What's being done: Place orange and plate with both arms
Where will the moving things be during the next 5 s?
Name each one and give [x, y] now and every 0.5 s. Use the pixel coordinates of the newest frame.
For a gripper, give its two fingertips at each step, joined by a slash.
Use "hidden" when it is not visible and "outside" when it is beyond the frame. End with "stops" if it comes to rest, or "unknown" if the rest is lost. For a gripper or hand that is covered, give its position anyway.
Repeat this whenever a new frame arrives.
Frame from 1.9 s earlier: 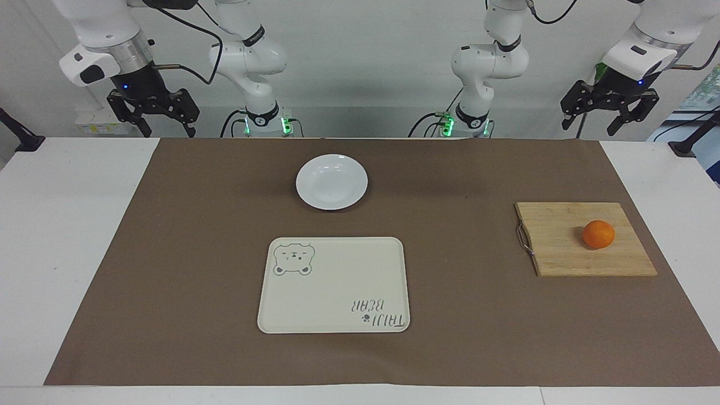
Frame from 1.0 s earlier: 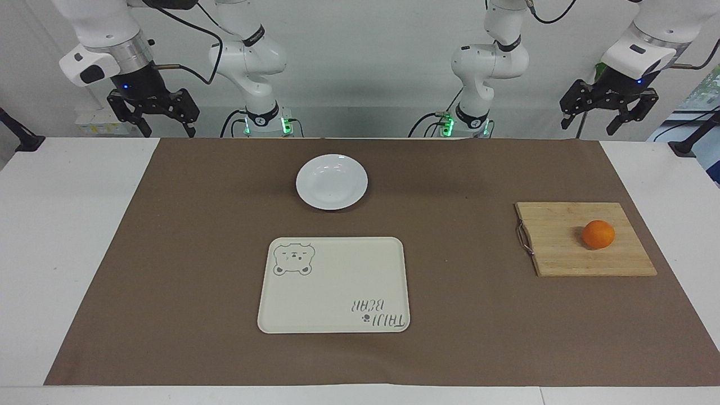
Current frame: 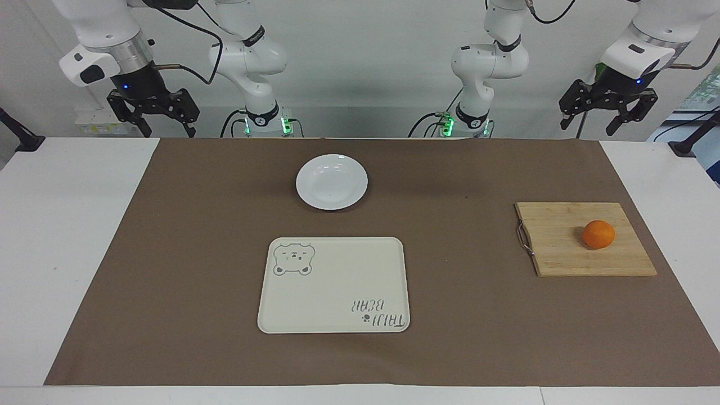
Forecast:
orange: [599, 234] [599, 234] [599, 234] [599, 234] [599, 234] [599, 234] [599, 234] [597, 235] [596, 238] [535, 239] [439, 223]
robot's left gripper: [566, 126]/[609, 132] [577, 131]/[620, 135] [593, 158]/[634, 161] [598, 192]/[636, 195] [597, 212]/[633, 215] [591, 230]/[624, 233] [585, 236]/[618, 238] [587, 237]/[613, 239] [587, 240]/[613, 243] [525, 240]/[553, 244] [425, 223]/[451, 227]

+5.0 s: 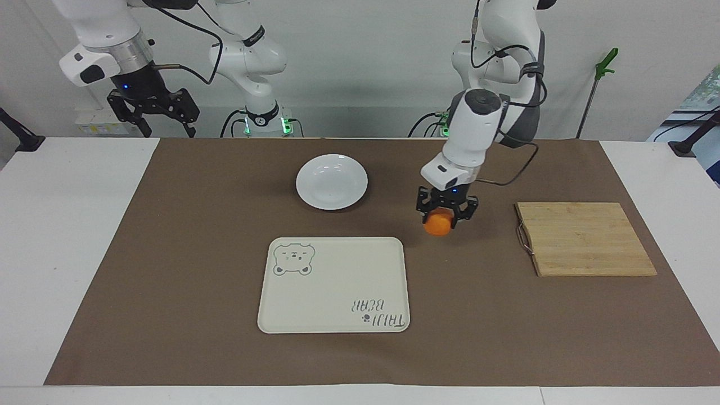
orange: [439, 223] [378, 203] [344, 187] [338, 186] stops
robot's left gripper: [425, 223]/[451, 227] [356, 202]/[379, 208] [331, 185]/[352, 193] [325, 182]/[345, 190] [322, 179]/[348, 190] [341, 179]/[370, 188] [419, 194]/[453, 202] [521, 169]/[562, 177] [546, 145]/[589, 153] [541, 138]/[583, 146] [545, 138]/[587, 144]
robot's right gripper: [150, 134]/[191, 134] [150, 134]/[191, 134] [150, 134]/[191, 134] [150, 134]/[191, 134] [150, 134]/[191, 134] [151, 134]/[192, 134] [153, 138]/[194, 134] [200, 169]/[233, 161] [256, 192]/[281, 181] [278, 198]/[298, 185] [291, 201]/[307, 187]

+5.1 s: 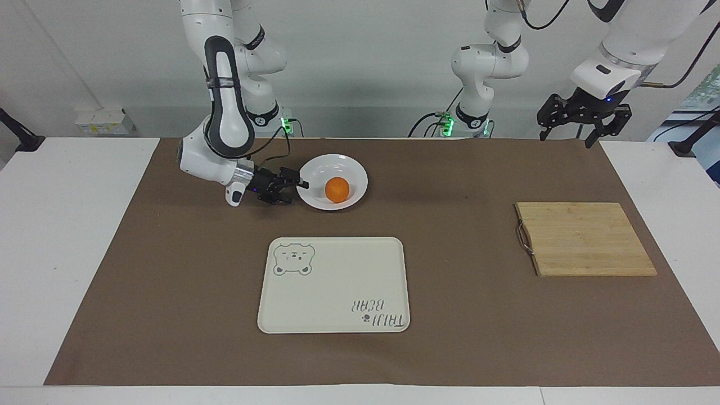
orange: [338, 190] [338, 190] [338, 190] [340, 190] [341, 190] [342, 194] [343, 214] [346, 241] [348, 273] [358, 262] [361, 276]
white plate: [332, 182] [332, 182] [332, 182] [334, 181] [335, 181] [336, 186] [337, 204] [340, 229] [342, 262] [340, 271] [341, 276]
robot's right gripper: [292, 200]/[308, 187] [298, 194]/[313, 180] [301, 190]/[315, 177] [310, 186]/[313, 183] [310, 187]/[311, 186] [311, 192]/[312, 191] [311, 207]/[312, 207] [312, 230]/[313, 229] [312, 263]/[313, 262] [311, 270]/[312, 269] [311, 274]/[313, 273]

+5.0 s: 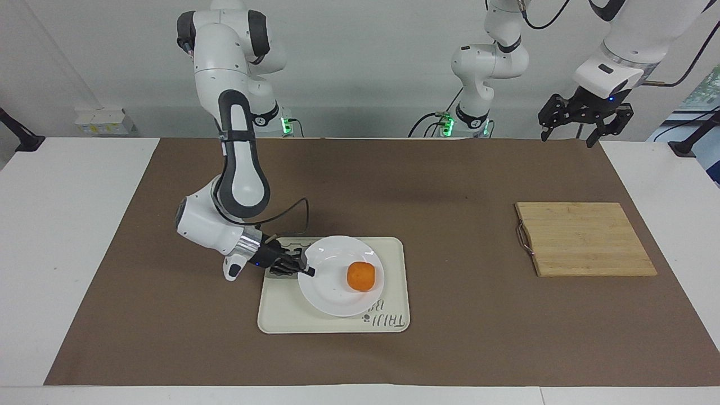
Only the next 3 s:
orange: [361, 276] [344, 289] stops
robot's right gripper: [311, 274]/[313, 273] [301, 280]/[316, 273] [265, 280]/[292, 268] [227, 255]/[262, 250] [197, 211]/[233, 211] [166, 173]/[202, 175] [154, 140]/[191, 144]

